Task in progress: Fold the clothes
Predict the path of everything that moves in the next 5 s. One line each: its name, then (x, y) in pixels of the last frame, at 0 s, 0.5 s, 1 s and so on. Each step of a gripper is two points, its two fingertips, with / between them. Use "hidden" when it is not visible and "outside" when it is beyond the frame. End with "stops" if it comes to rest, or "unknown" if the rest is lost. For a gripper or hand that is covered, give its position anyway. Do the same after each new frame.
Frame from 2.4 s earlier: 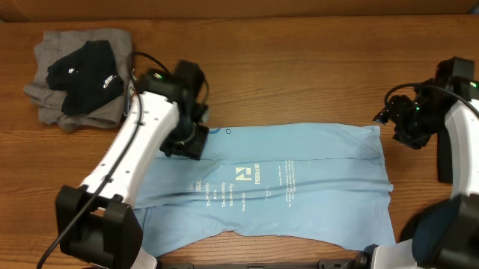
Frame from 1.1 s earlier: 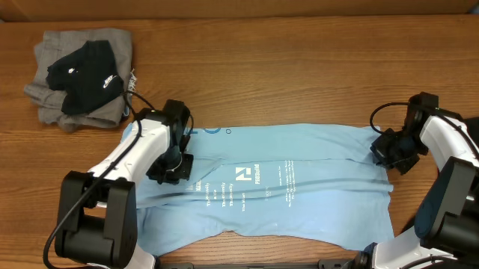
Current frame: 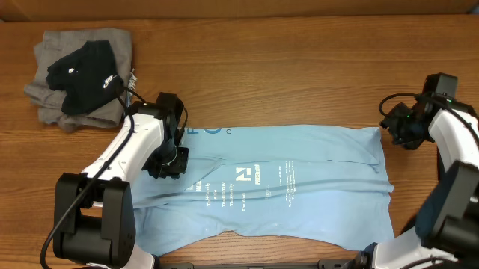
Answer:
light blue t-shirt: (263, 184) (263, 184) (263, 184) (267, 181) (267, 177) (267, 172) (268, 153) stops
robot's left gripper: (166, 177)/(174, 177) (165, 171)/(177, 172) (165, 171)/(176, 172) (163, 171)/(178, 172) (168, 151)/(168, 151) (184, 127)/(184, 127) (191, 97)/(191, 97) (174, 76)/(175, 75) (125, 100)/(134, 98) (149, 160)/(156, 157) (186, 212)/(198, 209)
robot's right gripper: (381, 126)/(394, 137) (373, 126)/(383, 135) (377, 130)/(377, 130) (387, 114)/(398, 123) (370, 124)/(372, 125) (366, 129)/(366, 129) (361, 95)/(361, 95) (365, 87)/(367, 91) (396, 96)/(404, 108) (369, 165)/(379, 178) (364, 170)/(374, 184)

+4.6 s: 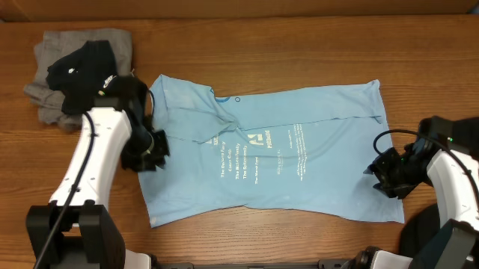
robot's left gripper: (158, 170)/(165, 168) (186, 218)/(198, 215) (182, 217)/(197, 211) (184, 225)/(185, 224) (166, 232)/(186, 224) (173, 232)/(183, 227) (167, 221)/(188, 209) (182, 219)/(185, 217) (177, 217)/(178, 216) (173, 172)/(178, 170) (194, 186)/(209, 186)
robot's right gripper: (365, 172)/(374, 185) (364, 170)/(374, 184) (364, 168)/(374, 182) (364, 167)/(375, 180) (364, 167)/(375, 180) (364, 166)/(375, 179) stops

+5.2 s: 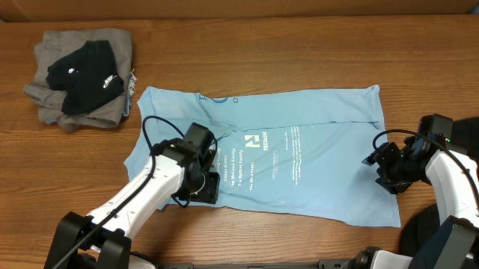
robot's left gripper: (200, 197)/(216, 198) (207, 202)/(212, 203) (206, 194)/(206, 194) (201, 167)/(204, 167) (189, 192)/(201, 193) (185, 193)/(195, 193) (181, 203)/(181, 203) (187, 207)/(187, 207) (186, 218)/(189, 218) (182, 176)/(193, 177) (183, 133)/(183, 133)
robot's right gripper: (363, 162)/(377, 179) (363, 162)/(377, 179) (363, 162)/(377, 179) (362, 161)/(377, 180) (362, 161)/(377, 180) (362, 160)/(378, 179) (362, 160)/(378, 179) (365, 162)/(380, 182) (383, 171)/(395, 193) (369, 149)/(380, 165) (361, 112)/(365, 115)

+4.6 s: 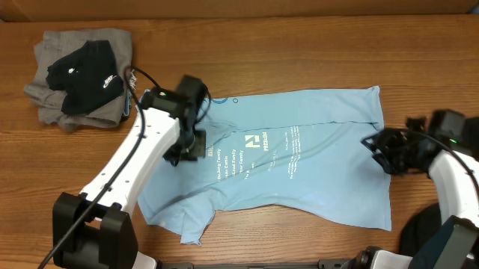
light blue t-shirt: (260, 156) (266, 151) (271, 146) stops
robot's left gripper: (183, 157)/(189, 157) (185, 134)/(186, 134) (202, 113)/(202, 113) (201, 96)/(205, 95) (170, 88)/(179, 86) (183, 103)/(190, 102) (182, 105)/(189, 105) (167, 107)/(172, 107) (164, 112)/(171, 111) (140, 104)/(153, 101) (185, 177)/(194, 176)
robot's right gripper: (361, 140)/(372, 153) (360, 112)/(363, 115) (371, 113)/(372, 115) (375, 108)/(385, 120) (396, 112)/(407, 125) (392, 118)/(399, 128) (399, 116)/(400, 117) (411, 114)/(411, 114) (405, 118)/(418, 133) (406, 107)/(419, 125) (395, 117)/(409, 138)

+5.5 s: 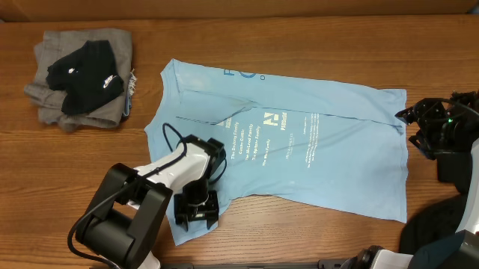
light blue t-shirt: (270, 144) (270, 144) (278, 138) (278, 138) (278, 138) (278, 137) (278, 133) (277, 126) (277, 119) (277, 114) (277, 114)
robot's left gripper: (188, 230)/(207, 227) (199, 233)/(199, 233) (182, 195)/(182, 195) (179, 190)/(180, 190) (180, 189)/(180, 189) (177, 197)/(177, 197) (181, 167)/(181, 167) (187, 104)/(187, 104) (179, 100)/(199, 99) (180, 126)/(198, 126) (174, 125)/(186, 123)
robot's right gripper: (395, 116)/(409, 137) (397, 117)/(411, 139) (395, 132)/(411, 157) (392, 191)/(401, 214) (391, 202)/(399, 227) (396, 210)/(396, 210) (414, 173)/(414, 173) (416, 134)/(416, 134) (408, 102)/(411, 121) (391, 121)/(399, 140) (393, 124)/(405, 146)

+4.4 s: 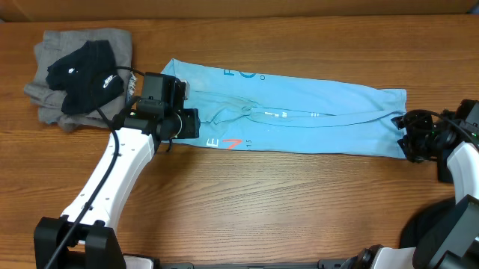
light blue t-shirt: (277, 114) (277, 114) (259, 118) (244, 122) (239, 123) (249, 122) (259, 121) (252, 121) (245, 120) stops
robot's left gripper: (180, 123)/(198, 122) (170, 123)/(186, 121) (170, 142)/(170, 142) (138, 146)/(140, 145) (141, 140)/(147, 138) (130, 122)/(138, 119) (130, 123)/(138, 119) (130, 124)/(138, 120) stops
robot's right gripper: (392, 121)/(399, 140) (394, 123)/(405, 145) (391, 127)/(404, 149) (368, 130)/(387, 147) (349, 132)/(364, 143) (359, 141)/(359, 141) (382, 118)/(382, 118) (312, 121)/(325, 124) (332, 111)/(346, 116) (332, 109)/(352, 118) (319, 106)/(322, 107)

